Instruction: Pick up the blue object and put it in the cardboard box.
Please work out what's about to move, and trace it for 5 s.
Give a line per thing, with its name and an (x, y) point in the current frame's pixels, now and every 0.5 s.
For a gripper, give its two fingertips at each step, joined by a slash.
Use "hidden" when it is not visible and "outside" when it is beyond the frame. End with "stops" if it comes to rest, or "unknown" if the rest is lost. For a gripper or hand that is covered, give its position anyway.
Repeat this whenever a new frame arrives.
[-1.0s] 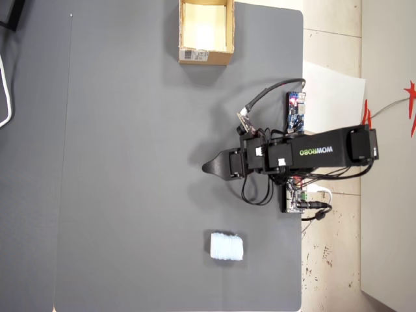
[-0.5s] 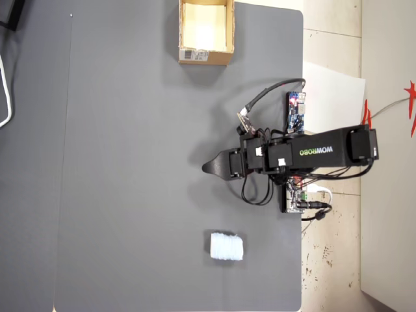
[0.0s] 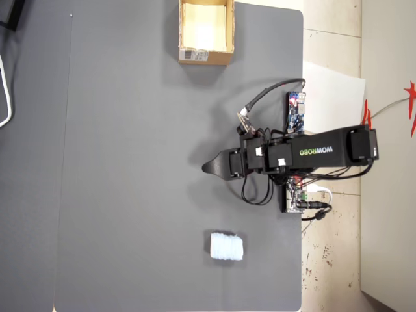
light blue yarn spool: (227, 246) (227, 246) (227, 246) (227, 246) (227, 246) (227, 246) (227, 246) (227, 246) (227, 246) (227, 246) (216, 245)
black robot gripper: (202, 168)/(205, 168) (202, 168)/(205, 168) (202, 168)/(205, 168) (202, 168)/(205, 168) (202, 168)/(205, 168) (202, 175)/(206, 175) (210, 209)/(213, 202) (227, 257)/(230, 222) (234, 266)/(234, 226) (229, 262)/(231, 231) (216, 260)/(221, 234)

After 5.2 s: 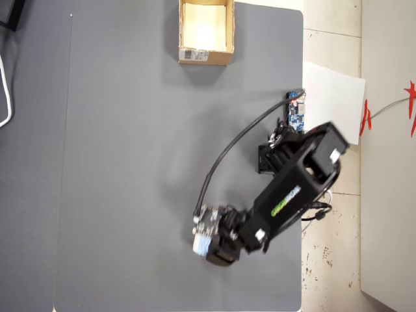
light blue yarn spool: (211, 245) (189, 186) (189, 124) (204, 60) (210, 20) (203, 13) (199, 15) stops
black robot gripper: (210, 259)/(216, 235) (182, 193)/(192, 186) (180, 124)/(190, 130) (197, 51)/(202, 69) (204, 9)/(206, 30) (208, 0)/(206, 21) (204, 39)/(204, 59) (197, 106)/(202, 120) (198, 152)/(202, 156) (200, 156)/(203, 157) (202, 157)/(205, 157)

